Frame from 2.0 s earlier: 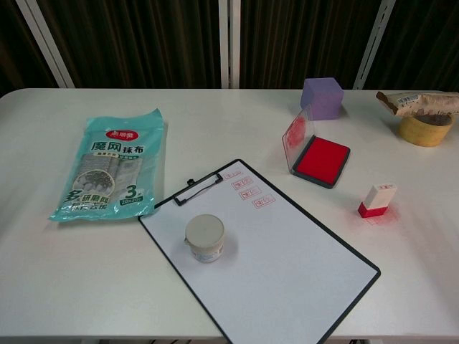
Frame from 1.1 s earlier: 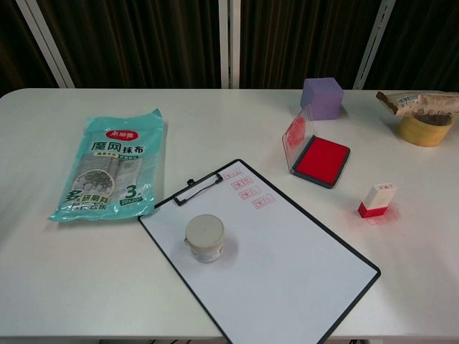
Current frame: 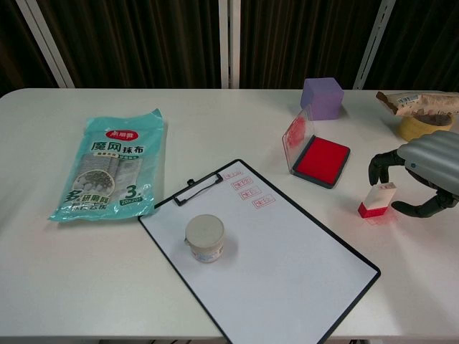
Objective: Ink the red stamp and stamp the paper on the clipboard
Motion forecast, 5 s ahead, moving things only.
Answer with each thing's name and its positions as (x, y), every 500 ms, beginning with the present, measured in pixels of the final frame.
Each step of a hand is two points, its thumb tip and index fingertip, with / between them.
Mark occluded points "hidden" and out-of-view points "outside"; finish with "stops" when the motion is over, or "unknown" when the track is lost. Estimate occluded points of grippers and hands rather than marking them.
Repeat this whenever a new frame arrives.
red and white stamp: (377, 201) (377, 201) (377, 200) (369, 169) (346, 140) (337, 145) (327, 149) (326, 149) (326, 144) (322, 131) (314, 175)
grey robot hand: (392, 205)/(373, 183) (385, 204)/(367, 185) (381, 202)/(372, 190) (374, 171)/(366, 159) (349, 141)/(340, 132) (339, 146)/(331, 137) (329, 150)/(321, 140) (327, 151)/(319, 142) (327, 145)/(319, 136) (326, 130)/(318, 121) (317, 175)/(307, 164)

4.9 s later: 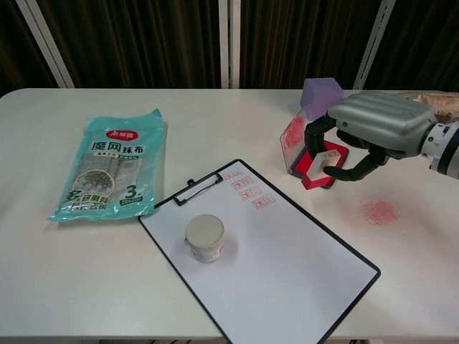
red and white stamp: (321, 170) (285, 196) (279, 199) (277, 198) (275, 199) (275, 200) (275, 201) (282, 195) (316, 169) (365, 168) (390, 190)
grey robot hand: (324, 170)/(315, 159) (288, 196)/(278, 186) (281, 199)/(270, 188) (279, 197)/(269, 188) (277, 199)/(266, 190) (276, 202)/(265, 193) (276, 205)/(265, 197) (283, 202)/(273, 193) (317, 175)/(307, 164) (366, 173)/(356, 162) (392, 194)/(382, 184)

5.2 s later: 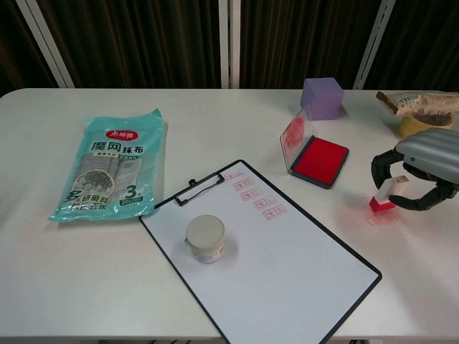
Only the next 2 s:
red and white stamp: (388, 194) (382, 199) (384, 203) (386, 205) (387, 204)
grey robot hand: (390, 199)/(380, 188) (384, 204)/(374, 193) (386, 208)/(376, 198) (389, 213)/(367, 194) (420, 180)/(394, 156)

